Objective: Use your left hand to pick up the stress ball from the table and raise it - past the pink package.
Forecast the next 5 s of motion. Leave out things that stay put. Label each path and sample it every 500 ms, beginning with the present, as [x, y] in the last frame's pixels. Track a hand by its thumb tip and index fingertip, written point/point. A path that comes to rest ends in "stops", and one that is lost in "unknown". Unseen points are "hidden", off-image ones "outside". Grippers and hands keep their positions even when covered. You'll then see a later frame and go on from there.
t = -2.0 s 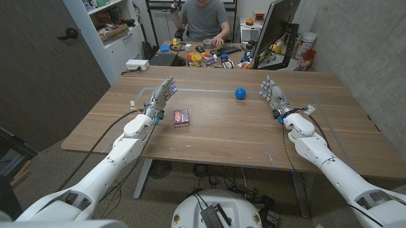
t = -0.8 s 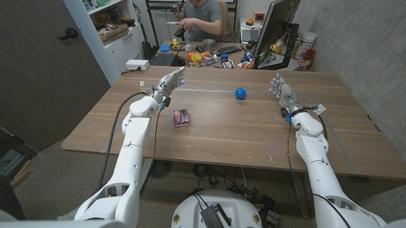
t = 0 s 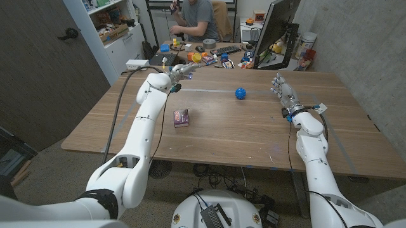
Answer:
left robot hand: [201, 65]/[193, 71] [211, 71]/[200, 72] [216, 78]/[209, 70] [222, 82]/[216, 69] [232, 81]/[230, 68] [240, 82]/[235, 68] [241, 84]/[236, 69] [241, 86]/[237, 71] [242, 87]/[239, 72] [241, 85]/[240, 69] [242, 86]/[241, 70]
right robot hand: [278, 73]/[273, 79] [277, 72]/[272, 78] [277, 71]/[273, 77] [278, 71]/[274, 77] [278, 72]/[275, 78] [280, 73]/[276, 78] [281, 73]/[277, 79] [282, 73]/[279, 79] [284, 74]/[281, 79] stops
human hand on the right: [173, 29]/[171, 32] [206, 26]/[204, 29] [206, 29]/[204, 32] stops

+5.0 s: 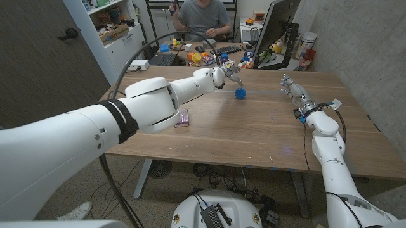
left robot hand: [242, 86]/[241, 70] [243, 87]/[243, 73] [245, 90]/[243, 77] [245, 91]/[243, 80] [244, 93]/[244, 86] [244, 95]/[246, 91] [241, 95]/[245, 92] [239, 95]/[244, 92] [237, 95]/[243, 92] [235, 95]/[241, 92] [233, 89]/[240, 87]
right robot hand: [285, 74]/[282, 79] [291, 76]/[288, 81] [295, 77]/[291, 82] [297, 77]/[293, 81] [299, 76]/[295, 81] [301, 75]/[298, 80] [305, 74]/[300, 79] [306, 74]/[301, 78] [306, 73]/[301, 77] [306, 72]/[300, 77] [301, 72]/[295, 75]

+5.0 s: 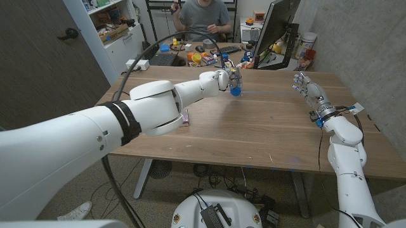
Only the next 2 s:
blue stress ball: [235, 91] [237, 82] [240, 71] [241, 61] [243, 53]
left robot hand: [233, 89]/[240, 87] [234, 80]/[242, 78] [237, 69]/[245, 66] [239, 60]/[248, 56] [241, 51]/[250, 47]
right robot hand: [301, 72]/[295, 75] [295, 71]/[289, 75] [293, 70]/[287, 74] stops
human hand on the right: [210, 26]/[207, 29] [210, 26]/[207, 29] [210, 26]/[207, 29] [214, 26]/[212, 30] [220, 33]/[220, 36]

